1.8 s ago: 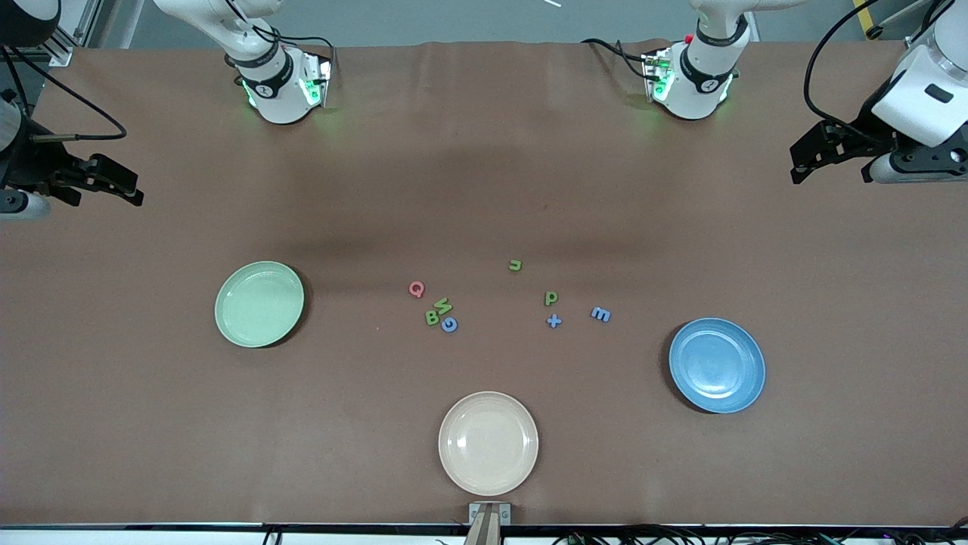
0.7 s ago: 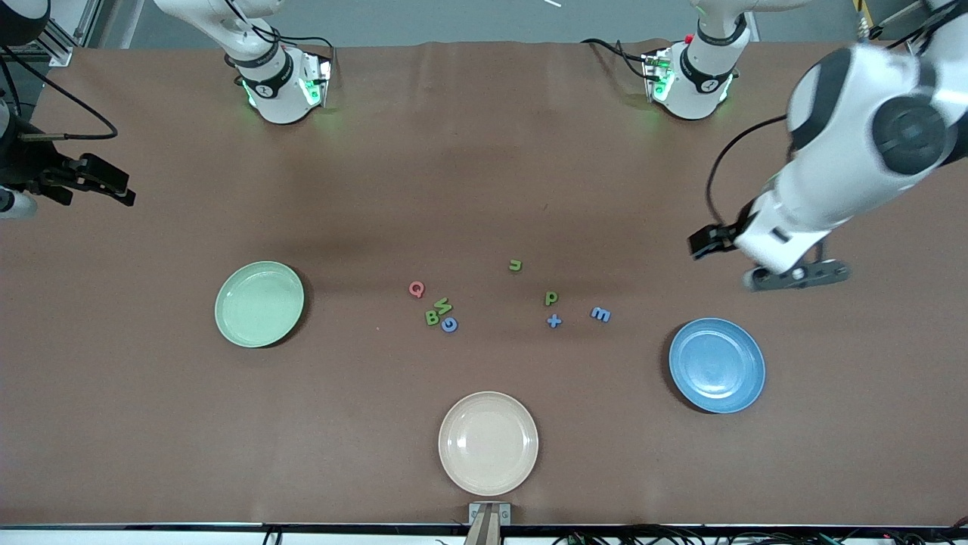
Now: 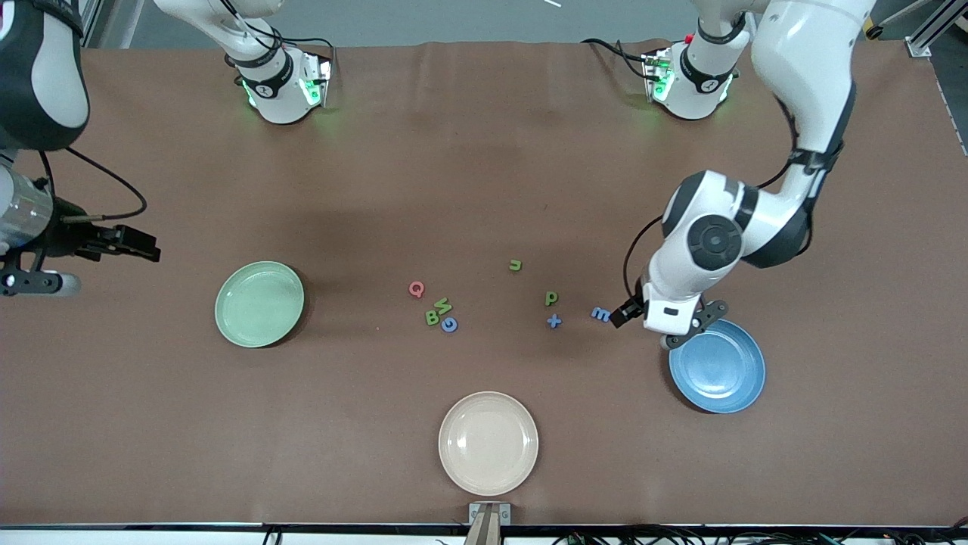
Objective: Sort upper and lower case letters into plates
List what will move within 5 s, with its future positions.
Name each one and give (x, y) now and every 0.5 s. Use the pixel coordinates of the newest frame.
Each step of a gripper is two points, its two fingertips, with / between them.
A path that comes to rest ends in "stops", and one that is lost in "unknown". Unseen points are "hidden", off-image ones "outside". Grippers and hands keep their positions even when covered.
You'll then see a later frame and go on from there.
blue letter m: (600, 313) (600, 313) hidden hidden hidden hidden hidden (717, 359) stops
robot's left gripper: (620, 319)/(654, 295) (603, 328)/(623, 301) (597, 323)/(612, 303) (607, 327)/(615, 319) (669, 354)/(678, 347) (723, 359)/(734, 353) (704, 367)/(729, 353) (612, 348)/(640, 325) (558, 332)/(579, 312) (547, 327)/(563, 311) (556, 330)/(563, 322)
robot's right gripper: (104, 256)/(158, 257) (158, 275)/(210, 272) (277, 292)/(323, 295) (367, 295)/(407, 299) (393, 289)/(431, 291) (394, 287)/(427, 289) (402, 289)/(428, 290) (407, 290)/(421, 291) (304, 307)/(320, 306) (256, 290)/(271, 288) (251, 286)/(279, 282)

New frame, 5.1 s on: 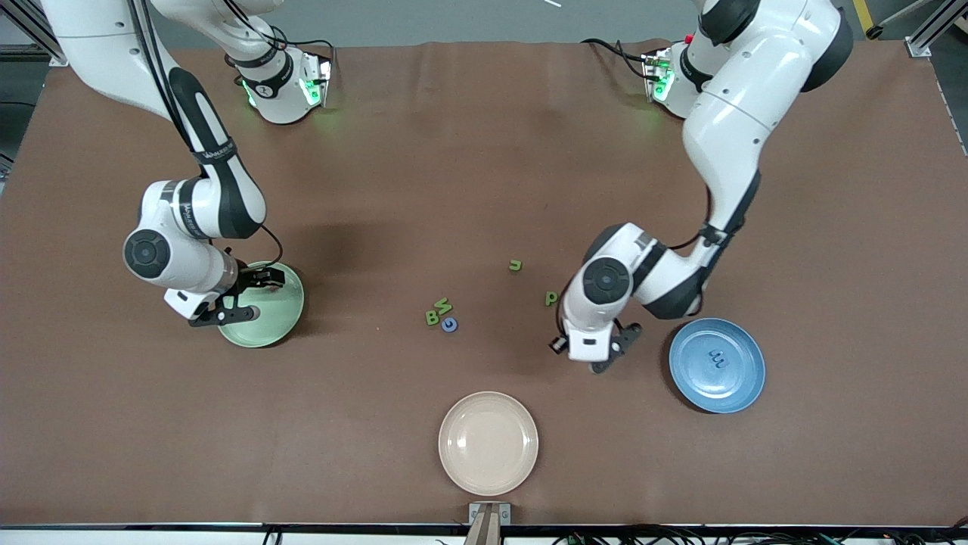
robot's left gripper: (569, 341)/(577, 333) (651, 362)/(661, 355) (712, 367)/(722, 361) (683, 370)/(705, 356) (613, 321)/(648, 305) (560, 289)/(589, 282) (545, 292)/(569, 289) (546, 297)/(566, 294) (549, 299)/(561, 297) (617, 342)/(629, 340) (683, 342)/(696, 339)
robot's right gripper: (242, 289)/(278, 284) (224, 307)/(266, 301) (266, 294)/(308, 299) (395, 284)/(433, 296) (429, 301)/(466, 309) (426, 304)/(462, 309) (433, 306)/(459, 310) (437, 309)/(454, 311) (373, 324)/(392, 325) (256, 295)/(274, 293) (234, 286)/(252, 283)

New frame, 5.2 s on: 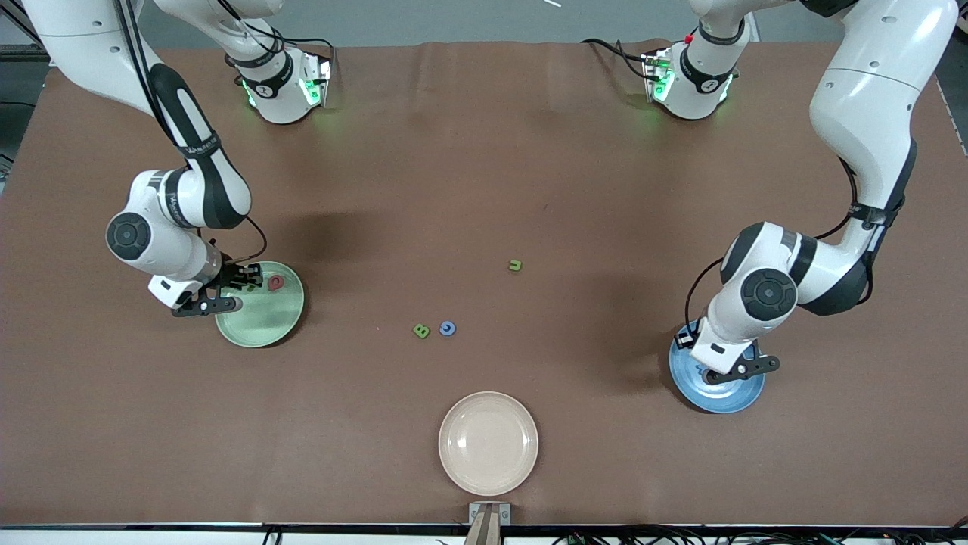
robot's left gripper: (694, 343)/(706, 339) (677, 344)/(709, 335) (578, 316)/(610, 297) (521, 293)/(541, 269) (513, 278)/(526, 255) (511, 272)/(518, 258) (522, 286)/(527, 277) (611, 335)/(619, 326) (702, 351)/(712, 344) (738, 364)/(749, 359) (746, 380)/(779, 369)
robot's right gripper: (240, 286)/(258, 283) (230, 290)/(268, 285) (305, 295)/(345, 304) (393, 305)/(426, 327) (408, 319)/(435, 341) (413, 320)/(436, 337) (411, 323)/(431, 337) (404, 328)/(416, 336) (310, 319)/(324, 324) (252, 302)/(266, 304) (267, 300)/(281, 302)

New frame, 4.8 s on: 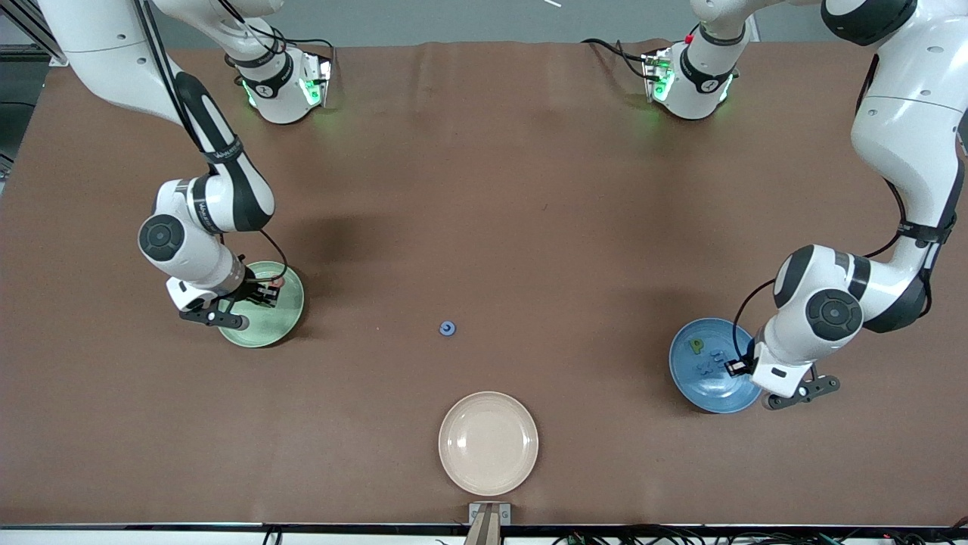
robot's left gripper: (740, 371)/(758, 364) (759, 376)/(806, 361) (811, 336)/(871, 325) (814, 269)/(879, 260) (844, 203)/(911, 192) (834, 191)/(900, 181) (831, 190)/(897, 181) (831, 190)/(898, 181) (831, 190)/(898, 181) (826, 190)/(893, 181) (813, 188)/(880, 181)
robot's right gripper: (259, 301)/(273, 303) (261, 300)/(288, 303) (323, 296)/(361, 310) (404, 303)/(437, 324) (437, 307)/(467, 331) (435, 317)/(459, 335) (438, 326)/(449, 334) (366, 336)/(380, 342) (280, 316)/(295, 319) (233, 316)/(247, 318) (241, 314)/(261, 316)

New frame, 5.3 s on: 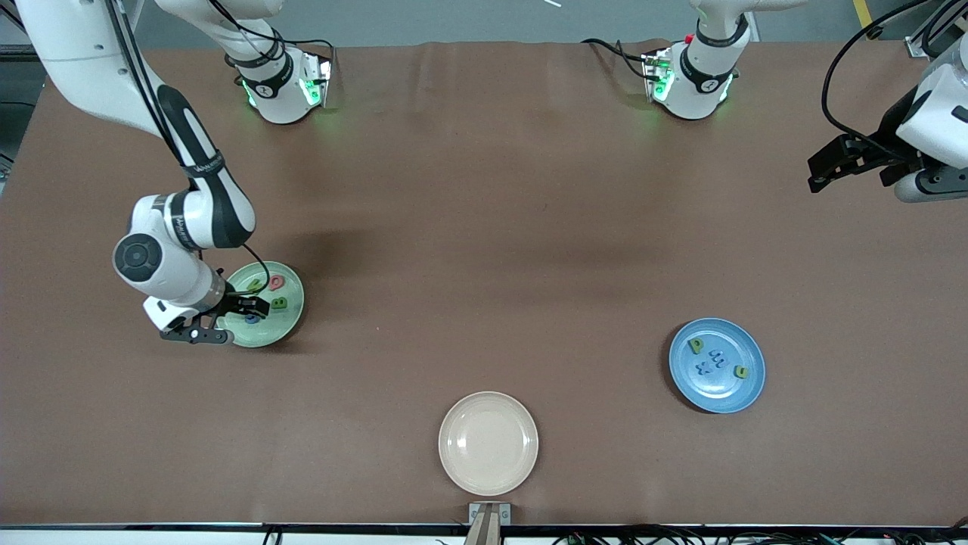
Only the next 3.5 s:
robot's left gripper: (812, 189)/(879, 182) (809, 189)/(875, 182) (810, 194)/(877, 188) (810, 196)/(876, 189) (791, 204)/(855, 199) (795, 205)/(859, 200) (800, 205)/(866, 199) (803, 205)/(869, 199)
robot's right gripper: (225, 312)/(261, 314) (135, 285)/(186, 282) (78, 271)/(135, 268) (78, 264)/(136, 260) (80, 253)/(138, 248) (69, 243)/(129, 236) (66, 223)/(128, 217) (64, 209)/(125, 204)

